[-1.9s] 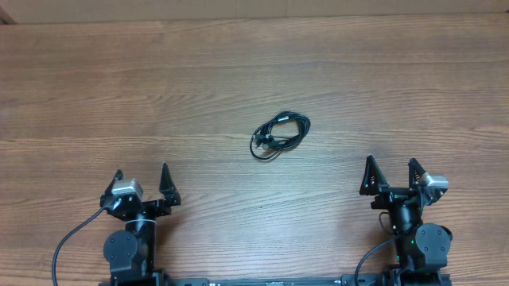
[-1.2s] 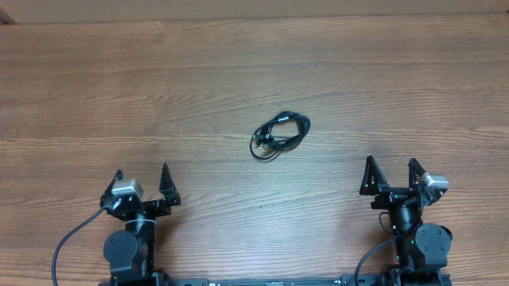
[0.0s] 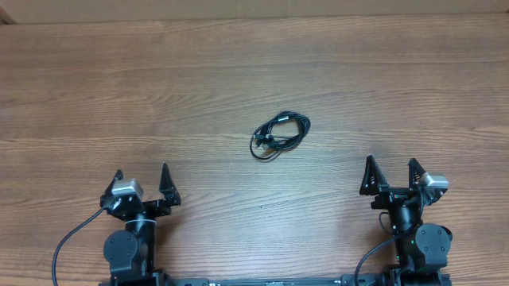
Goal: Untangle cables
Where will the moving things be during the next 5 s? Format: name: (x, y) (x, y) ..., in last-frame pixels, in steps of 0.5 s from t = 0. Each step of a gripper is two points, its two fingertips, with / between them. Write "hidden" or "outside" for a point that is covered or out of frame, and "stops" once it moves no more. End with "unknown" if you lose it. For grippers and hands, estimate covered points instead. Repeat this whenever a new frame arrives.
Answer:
robot's left gripper: (123, 172)/(164, 165) (123, 172)/(164, 165) (125, 171)/(167, 166) (124, 170)/(167, 167) (123, 150)/(170, 153) (134, 132)/(179, 138) (139, 134)/(183, 140) stops
robot's right gripper: (372, 158)/(410, 160) (372, 158)/(410, 160) (372, 158)/(410, 160) (372, 158)/(410, 160) (372, 158)/(410, 160) (372, 158)/(410, 160) (372, 158)/(410, 160) (372, 158)/(410, 160) (377, 157)/(420, 159) (355, 165)/(394, 157) (352, 158)/(387, 151)

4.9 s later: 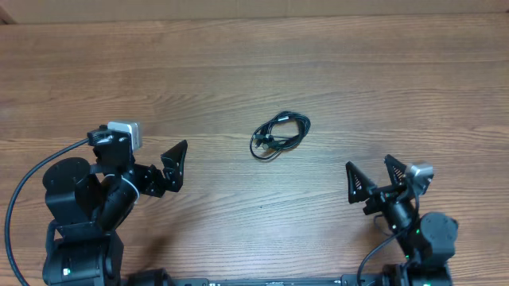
robot's left gripper: (140, 135)/(184, 142) (139, 132)/(183, 140) (142, 131)/(184, 137) (150, 127)/(190, 133) (153, 125)/(191, 130) (164, 122)/(197, 129) (172, 124)/(206, 130) stops
robot's right gripper: (350, 163)/(385, 156) (357, 131)/(394, 132) (349, 101)/(385, 108) (331, 103)/(353, 109) (323, 103)/(345, 110) (320, 104)/(336, 112) (309, 119)/(321, 126) (300, 123)/(311, 127) (300, 126)/(310, 128) (298, 128)/(303, 129) (301, 130)/(301, 130)

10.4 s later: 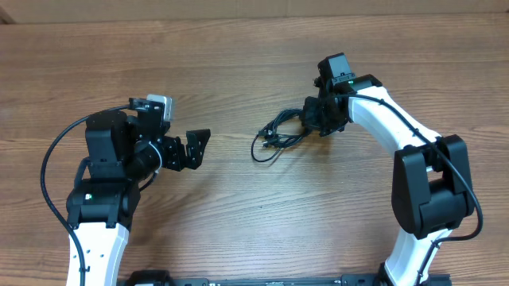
black cable bundle: (282, 132) (283, 132) (291, 123) (297, 116) stops
robot's left gripper: (170, 125)/(208, 132) (172, 124)/(208, 131) (178, 119)/(213, 125) (180, 117)/(215, 121) stops
robot's right gripper: (307, 124)/(307, 124) (307, 123)/(307, 123) (315, 107)/(315, 107) (315, 100)/(315, 100) stops

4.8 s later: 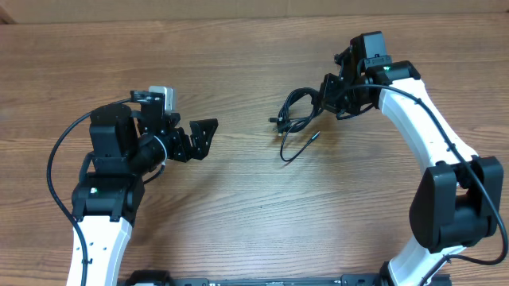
black cable bundle: (297, 118) (297, 118) (297, 118) (297, 118) (297, 118) (297, 119) (296, 119) (289, 118) (281, 117) (274, 116) (273, 114)
robot's left gripper: (180, 117)/(215, 121) (180, 117)/(215, 121) (180, 118)/(215, 122) (180, 118)/(215, 122) (184, 121)/(217, 123) (186, 106)/(216, 109) (204, 90)/(237, 93) (210, 83)/(244, 83) (242, 81)/(262, 87) (239, 90)/(258, 97) (258, 96)/(276, 110)
robot's right gripper: (315, 102)/(315, 102) (315, 102)/(315, 102) (315, 102)/(315, 102) (315, 102)/(315, 102) (315, 103)/(315, 103) (315, 103)/(315, 103) (311, 101)/(311, 101) (299, 85)/(299, 85) (276, 96)/(276, 96) stops

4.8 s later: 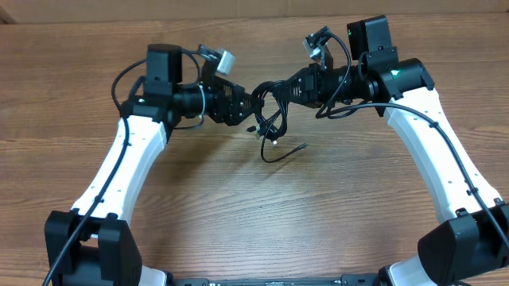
black cable bundle: (272, 115) (274, 113) (254, 106) (255, 108) (257, 110) (265, 114) (271, 118) (274, 117) (277, 107) (278, 104) (265, 109)
robot's left gripper: (246, 92)/(264, 103) (271, 100)/(272, 100) (248, 98)/(248, 98) (254, 105)/(254, 106) (257, 100)/(257, 100) (267, 104)/(267, 104) (274, 108)/(274, 108) (273, 106)/(273, 106) (249, 85)/(249, 85) (244, 98)/(249, 100) (230, 93)/(250, 100)
robot's right gripper: (276, 94)/(276, 94) (276, 92)/(276, 92) (280, 78)/(294, 82) (270, 77)/(286, 78) (261, 93)/(273, 91) (258, 88)/(266, 86) (276, 91)/(276, 91) (286, 92)/(286, 92) (291, 86)/(291, 86) (305, 71)/(305, 71) (270, 87)/(270, 87)

